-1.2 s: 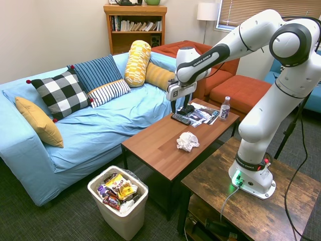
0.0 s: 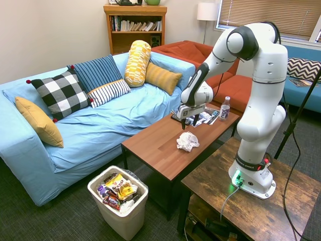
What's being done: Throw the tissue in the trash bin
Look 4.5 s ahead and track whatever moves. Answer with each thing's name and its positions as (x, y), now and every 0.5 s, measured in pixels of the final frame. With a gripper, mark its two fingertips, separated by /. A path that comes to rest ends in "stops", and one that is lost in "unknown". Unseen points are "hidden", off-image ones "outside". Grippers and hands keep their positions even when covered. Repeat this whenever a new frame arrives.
crumpled white tissue: (188, 142) (188, 142) (188, 143) (188, 143) (189, 144) (190, 144) (180, 140) (160, 149) (133, 169) (123, 181)
robot gripper with black fingers: (184, 130)/(194, 126) (183, 140)/(193, 136) (183, 142)/(192, 139) (185, 143)/(192, 141) (187, 142)/(191, 141) (187, 143)/(190, 141) (177, 140)/(180, 138) (157, 149)/(159, 146) (129, 168)/(132, 165) (120, 177)/(123, 174)

